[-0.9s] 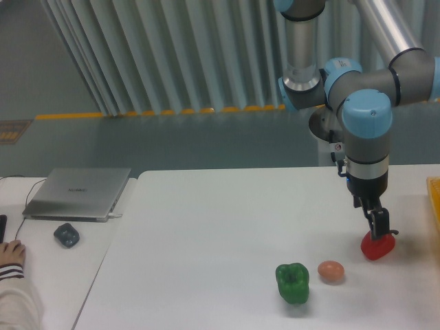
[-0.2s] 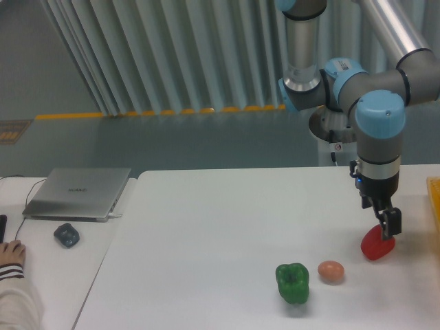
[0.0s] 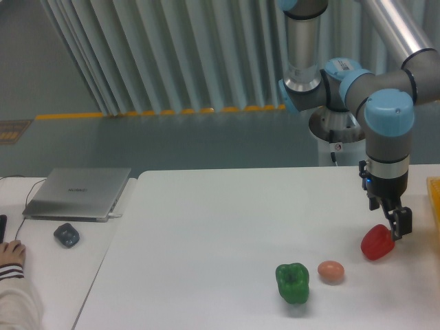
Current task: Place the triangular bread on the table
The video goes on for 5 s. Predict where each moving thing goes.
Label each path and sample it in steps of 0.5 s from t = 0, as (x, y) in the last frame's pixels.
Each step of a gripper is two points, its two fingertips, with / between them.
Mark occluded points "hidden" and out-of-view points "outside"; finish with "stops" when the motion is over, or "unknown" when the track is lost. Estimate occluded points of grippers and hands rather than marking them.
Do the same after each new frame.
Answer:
gripper: (395, 236)/(374, 209) (411, 238)/(388, 212) (439, 235)/(417, 208) outside outside outside outside outside outside stops

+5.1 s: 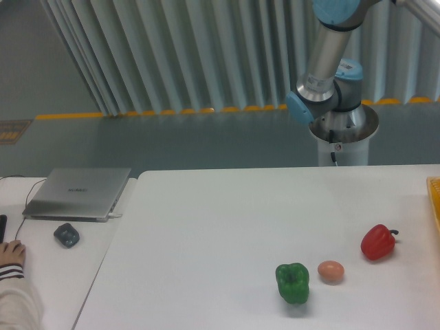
triangular bread: hidden hidden hidden hidden hidden hidden (415, 214) (401, 238) (399, 249) (388, 277) (387, 290)
gripper: outside outside outside outside outside outside (410, 222)/(403, 218) (394, 248)/(386, 246) (397, 262)/(388, 260) (396, 267)/(380, 263) (413, 266)/(369, 254)

